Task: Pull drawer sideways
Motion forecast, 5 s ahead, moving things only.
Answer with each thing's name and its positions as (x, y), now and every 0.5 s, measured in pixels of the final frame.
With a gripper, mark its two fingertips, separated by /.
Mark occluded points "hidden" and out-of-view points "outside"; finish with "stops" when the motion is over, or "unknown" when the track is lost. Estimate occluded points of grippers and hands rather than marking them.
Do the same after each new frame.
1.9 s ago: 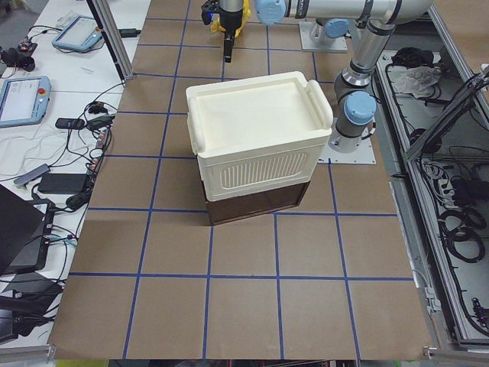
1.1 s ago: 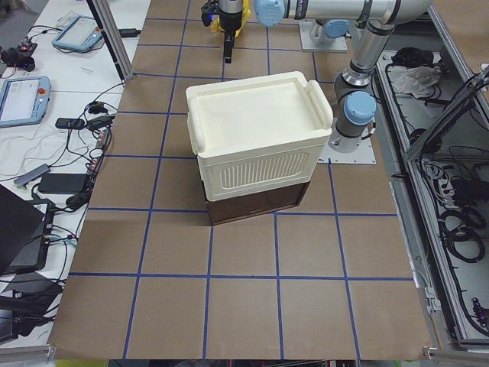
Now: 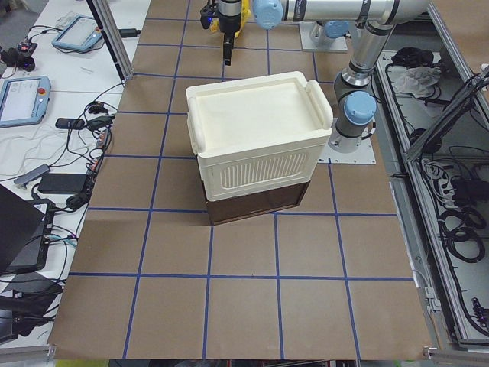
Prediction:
black gripper: (228, 66)/(228, 60) (228, 68)/(228, 61) (228, 71)/(228, 65) (227, 77)/(227, 71) (225, 84)/(225, 78) (225, 102)/(225, 96) (224, 109)/(224, 103) (224, 115)/(224, 109) (224, 122)/(224, 116) (223, 126)/(223, 120) (223, 129)/(223, 123)

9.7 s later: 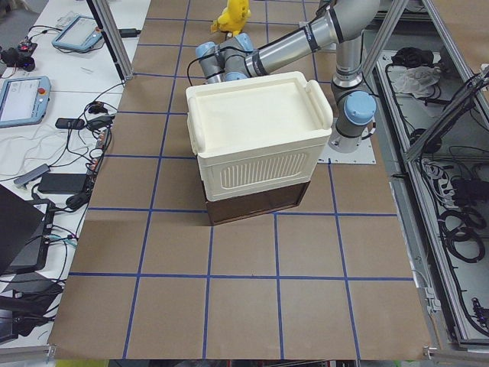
black gripper: (225, 130)/(225, 125) (224, 129)/(224, 124) (224, 127)/(224, 122) (224, 124)/(224, 119) (225, 120)/(225, 115) (226, 115)/(226, 110) (227, 110)/(227, 105) (227, 106)/(227, 101) stops

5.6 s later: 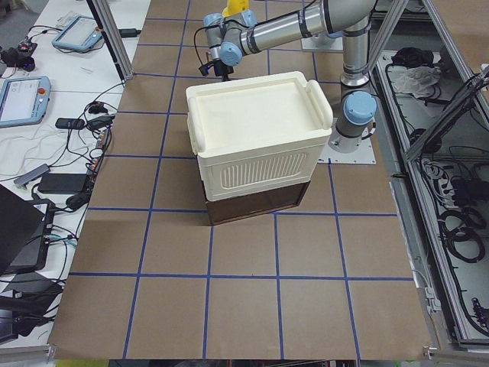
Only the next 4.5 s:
black gripper: (226, 101)/(226, 96) (227, 99)/(227, 94) (227, 97)/(227, 92) (227, 92)/(227, 86) (227, 85)/(226, 79) (226, 76)/(226, 70) (223, 64)/(223, 58) (224, 60)/(224, 54) (226, 61)/(226, 55) (228, 62)/(228, 56)

